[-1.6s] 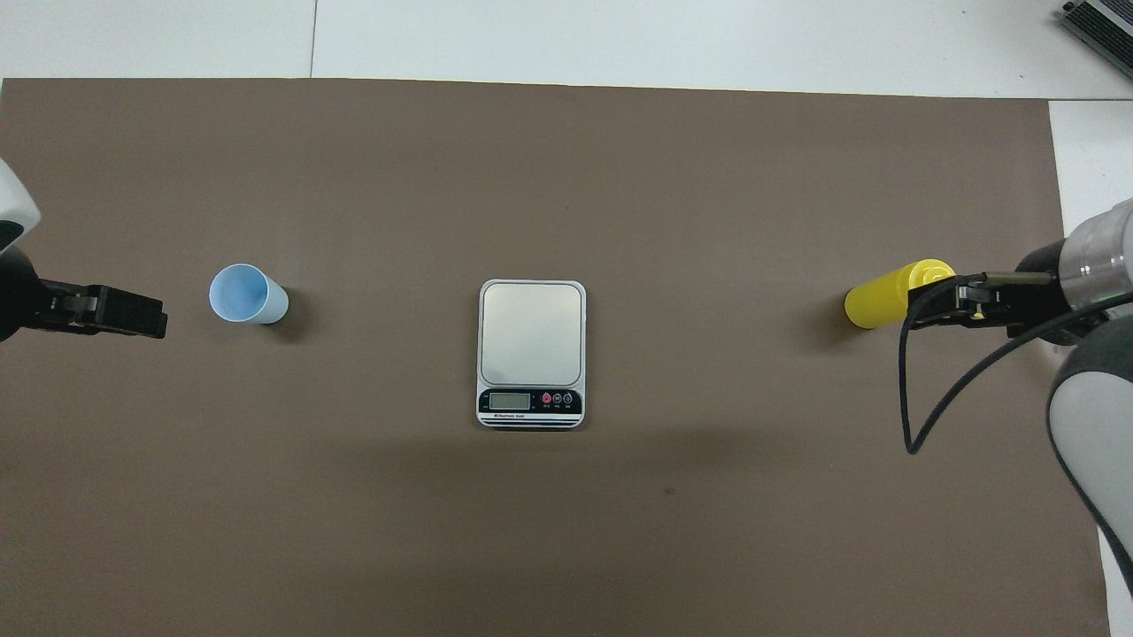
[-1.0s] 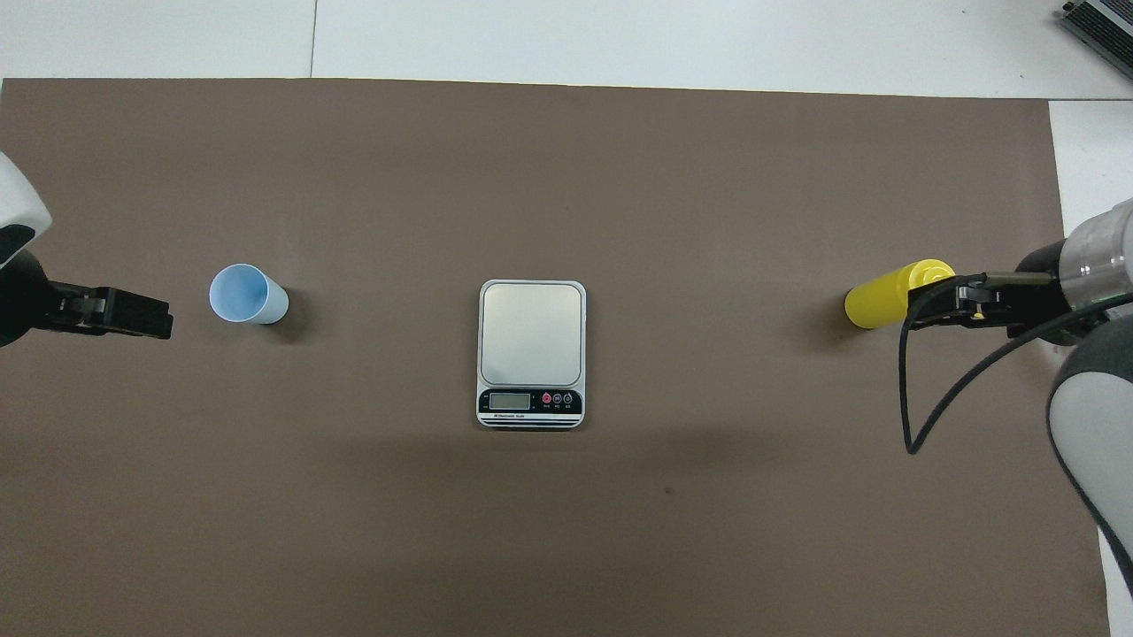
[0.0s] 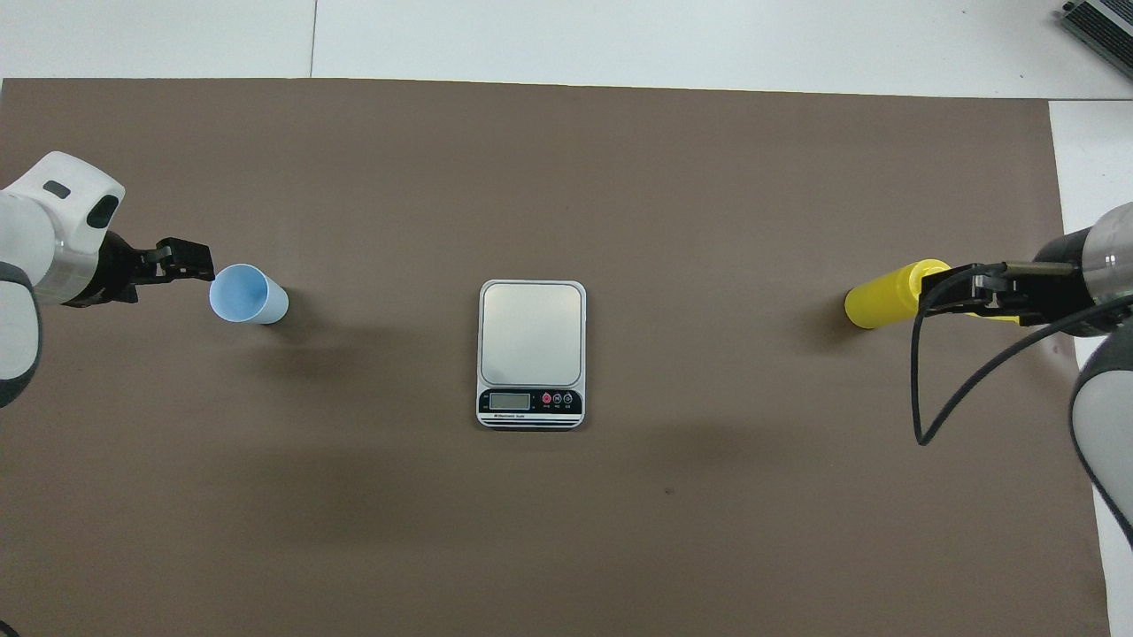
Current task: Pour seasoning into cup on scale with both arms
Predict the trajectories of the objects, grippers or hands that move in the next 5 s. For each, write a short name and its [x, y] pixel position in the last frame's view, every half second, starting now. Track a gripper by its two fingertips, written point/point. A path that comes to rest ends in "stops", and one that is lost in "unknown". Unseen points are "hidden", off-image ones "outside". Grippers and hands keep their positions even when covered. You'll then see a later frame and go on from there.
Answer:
light blue cup: [248, 296] [248, 296] [248, 296] [247, 286] [280, 268] [382, 273] [470, 292] [505, 302] [525, 310] stops
robot's left gripper: [203, 270]/[130, 291] [229, 275]/[166, 302] [246, 284]/[193, 308] [229, 295]/[225, 296] [228, 264]/[226, 265] [365, 282]/[362, 283] [462, 299]/[459, 299] [492, 307]/[489, 308] [503, 312]/[500, 312] [511, 314]/[493, 317] [467, 271]/[397, 285]

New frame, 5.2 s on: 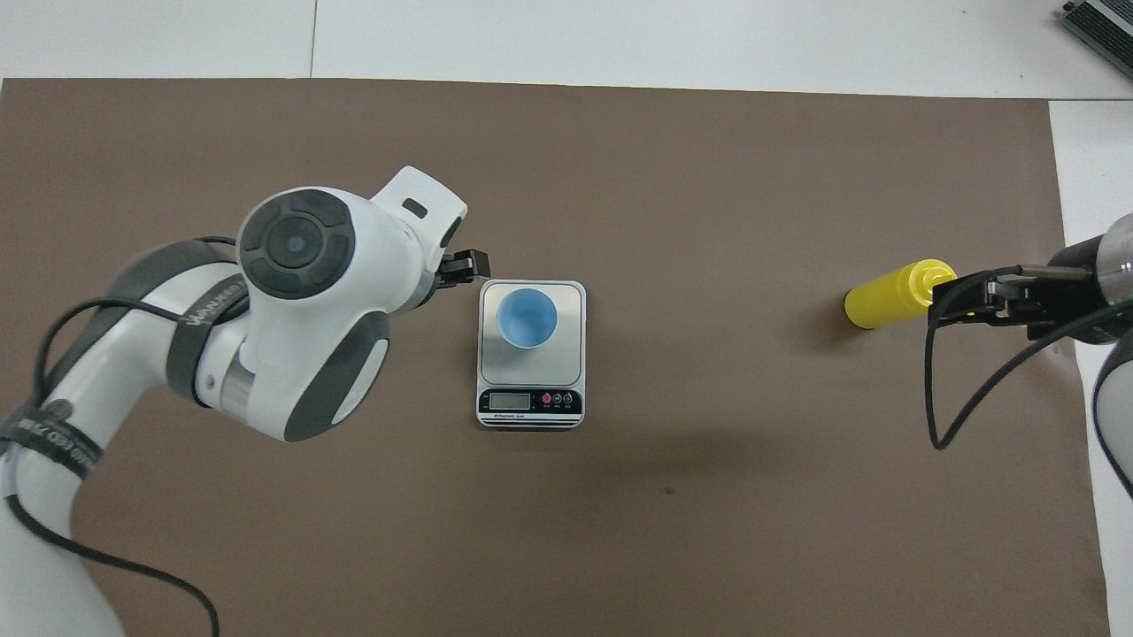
robot's left gripper: [417, 263]/[341, 274] [314, 273]/[227, 277] [216, 298]/[119, 296] [142, 299]/[39, 298] [117, 302]/[19, 301] [132, 321]/[33, 316] [162, 333]/[63, 328] [154, 331]/[54, 329] stops
robot's right gripper: [1029, 327]/[936, 316] [1085, 316]/[992, 296] outside/[1064, 224] [1103, 197]/[1034, 163] [1012, 217]/[965, 173] [964, 251]/[929, 195] [940, 278]/[908, 220] [919, 300]/[889, 242] [931, 314]/[901, 255] [926, 335]/[893, 276] [907, 335]/[882, 278]

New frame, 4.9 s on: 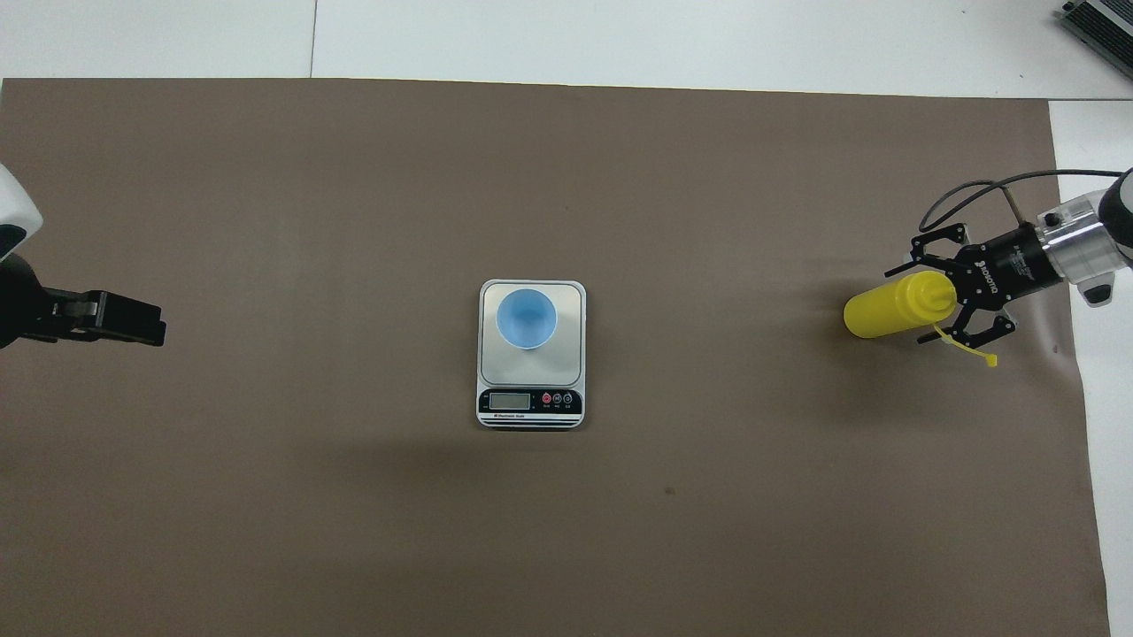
yellow squeeze bottle: [899, 304] [897, 299] [872, 278] [804, 241] [715, 223] [682, 228] [649, 213] [629, 205] [619, 209] stops
robot's right gripper: [909, 336]/[882, 276] [897, 325]/[880, 283] [855, 285]/[841, 247] [796, 262]/[785, 223] [729, 252]/[723, 211] [678, 259]/[672, 217] [642, 250]/[629, 208] [626, 232]/[605, 195] [615, 242]/[586, 211] [617, 227]/[583, 199] [621, 218]/[589, 191]

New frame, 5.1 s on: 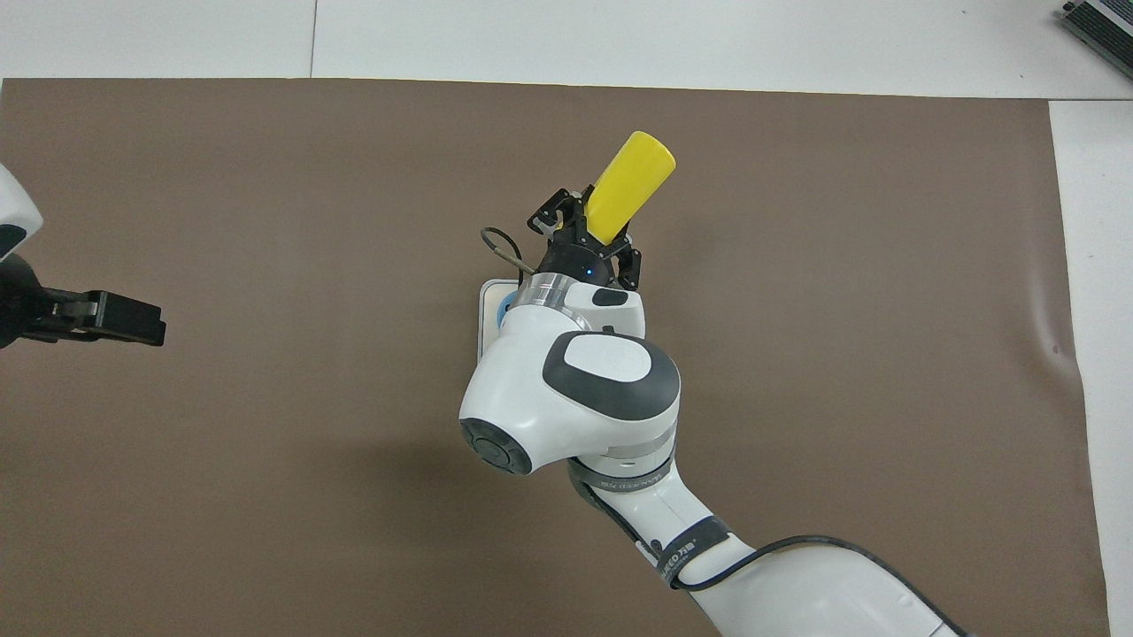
yellow squeeze bottle: [620, 200] [611, 209] [610, 211] [607, 212] [620, 201] [668, 177] [721, 166] [753, 171] [772, 187] [849, 228] [909, 264]
robot's right gripper: [619, 220]/[587, 192] [615, 223]/[583, 198] [615, 226]/[584, 200] [604, 228]/[575, 200] [616, 223]/[594, 184] [662, 203]/[655, 154] [725, 189]/[724, 135] [774, 210]/[764, 157] [814, 226]/[792, 179] [865, 253]/[832, 212] [928, 271]/[882, 246]

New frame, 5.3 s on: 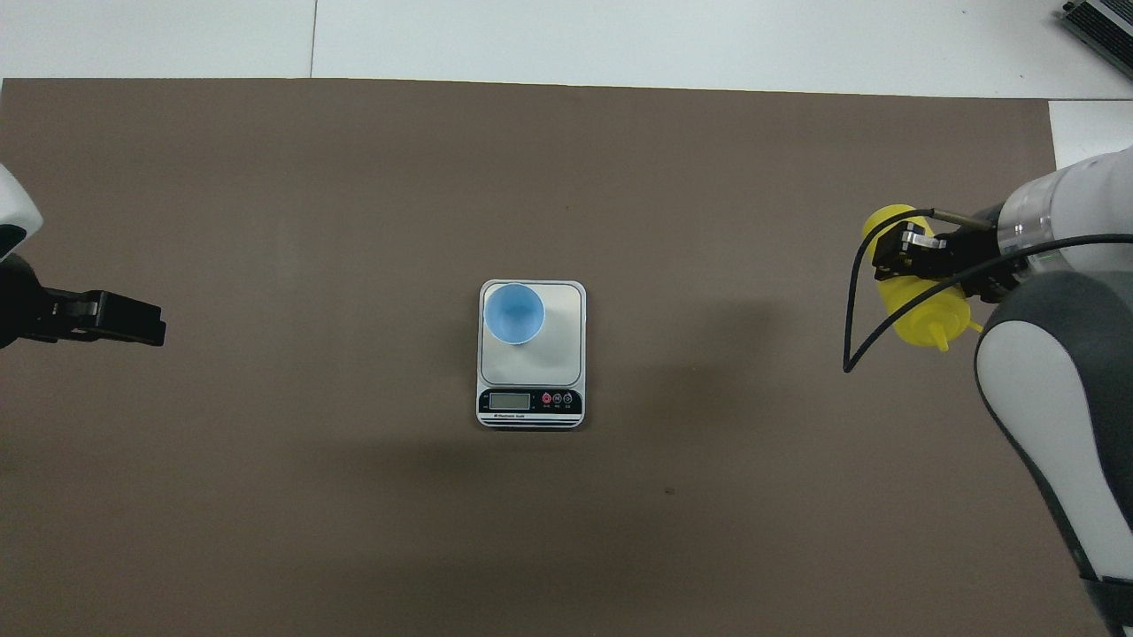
yellow squeeze bottle: [915, 278] [917, 305] [942, 316] [903, 320] [896, 310] stops
robot's right gripper: [931, 288]/[882, 275] [934, 316]/[888, 311] [953, 324]/[912, 312] [912, 334]/[876, 311] [903, 328]/[874, 297] [896, 327]/[873, 297] [919, 334]/[880, 278] [982, 316]/[934, 264] [1026, 287]/[965, 244] [996, 255]/[919, 225] [1005, 250]/[916, 230]

